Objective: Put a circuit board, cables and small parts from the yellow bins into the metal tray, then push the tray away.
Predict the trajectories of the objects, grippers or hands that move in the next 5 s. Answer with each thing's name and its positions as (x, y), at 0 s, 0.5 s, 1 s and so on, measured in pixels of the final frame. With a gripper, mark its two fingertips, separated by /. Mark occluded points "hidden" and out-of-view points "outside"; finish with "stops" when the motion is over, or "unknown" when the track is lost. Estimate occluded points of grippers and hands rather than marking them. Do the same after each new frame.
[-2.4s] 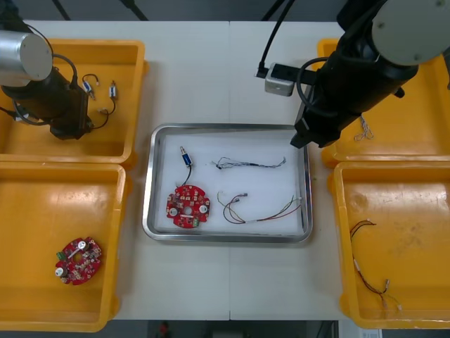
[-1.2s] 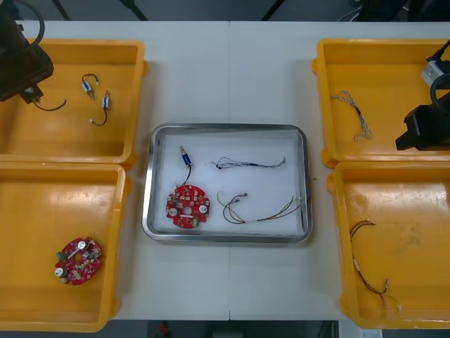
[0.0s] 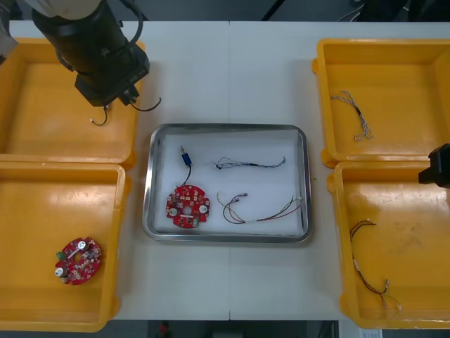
silver solenoid with black wire: (139, 101) (190, 125) (208, 149) (209, 160) stops
robot's left gripper: (135, 99)/(130, 103) (191, 124)/(187, 129) (207, 148)/(202, 152) (210, 159)/(205, 164) (210, 160)/(205, 164) (213, 158)/(200, 168) (217, 148)/(200, 162) (166, 125)/(144, 140) (104, 111)/(76, 122) (54, 126)/(26, 129) (38, 175)/(10, 178)
robot's right gripper: (419, 180)/(446, 183) (416, 184)/(442, 187) (416, 186)/(442, 188) (416, 186)/(442, 188) (416, 186)/(442, 188) (416, 186)/(442, 188) (416, 186)/(442, 188) (416, 186)/(442, 188) (416, 186)/(442, 188) (416, 187)/(442, 189) (401, 180)/(426, 181)

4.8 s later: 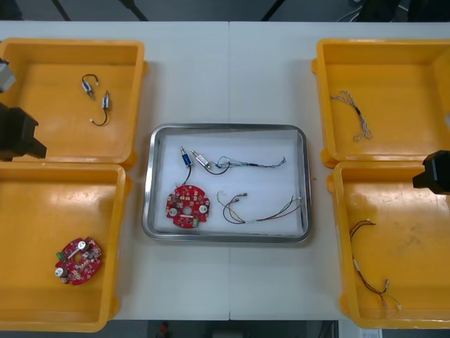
silver solenoid with black wire: (210, 163) (210, 163) (210, 163) (210, 163) (210, 163) (210, 163) (210, 163) (210, 163) (210, 163) (213, 161) (215, 154)
metal tray: (227, 183) (227, 183) (227, 183) (227, 183) (227, 183) (227, 183) (227, 183) (227, 183) (227, 183) (230, 182) (231, 175)
red round circuit board: (188, 206) (188, 206) (188, 206) (188, 206) (188, 206) (188, 206) (188, 206) (188, 206) (188, 206) (189, 203) (191, 195)
blue solenoid with black wire: (186, 165) (186, 165) (186, 165) (186, 165) (186, 165) (186, 165) (186, 165) (186, 165) (186, 164) (190, 162) (192, 155)
robot's left gripper: (43, 155)/(15, 158) (28, 197)/outside (24, 181)/outside (22, 178)/outside stops
robot's right gripper: (413, 184)/(439, 185) (376, 174)/(400, 170) (339, 178)/(354, 161) (289, 193)/(296, 170) (248, 214)/(251, 190) (234, 227)/(235, 203) (234, 242)/(236, 218) (235, 253)/(238, 229) (231, 252)/(233, 228) (231, 243)/(232, 235) (232, 235)/(233, 227)

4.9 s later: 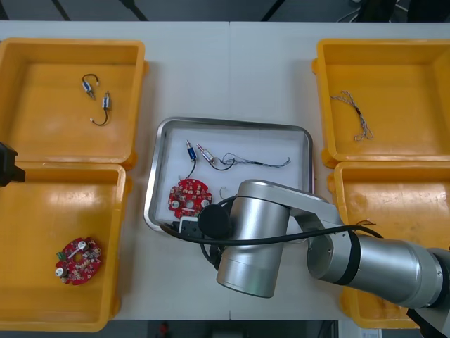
silver solenoid with black wire: (215, 158) (217, 138) (218, 114) (219, 91) (216, 74) (218, 59) (217, 51) (216, 49) stops
metal tray: (231, 179) (233, 157) (234, 132) (235, 106) (236, 86) (237, 72) (234, 63) (233, 61) stops
red round circuit board: (190, 199) (193, 177) (195, 151) (197, 126) (200, 108) (202, 93) (200, 84) (199, 82) stops
blue solenoid with black wire: (191, 158) (193, 139) (195, 116) (198, 92) (196, 77) (199, 62) (198, 53) (196, 52) stops
gray and black cable bundle: (253, 161) (255, 139) (255, 116) (255, 92) (252, 72) (254, 59) (252, 51) (251, 49) stops
multicolored cable harness: (259, 206) (261, 182) hidden hidden (263, 107) (264, 93) (262, 84) (260, 83) stops
robot's right gripper: (232, 238)/(232, 231) (237, 211)/(237, 205) (238, 181)/(238, 175) (237, 155)/(237, 149) (243, 132)/(243, 126) (243, 116)/(243, 110) (236, 105)/(236, 99) (235, 105)/(236, 94) (236, 114)/(237, 92) (252, 106)/(259, 82) (307, 129)/(326, 111)

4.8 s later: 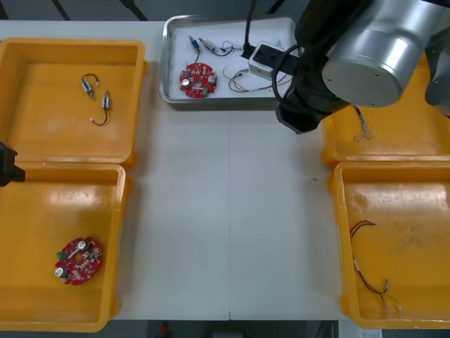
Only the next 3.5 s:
robot's right gripper: (285, 119)/(298, 96) (347, 131)/(370, 121) (410, 149)/(436, 146) (425, 167)/outside (429, 175)/outside (424, 180)/outside stops

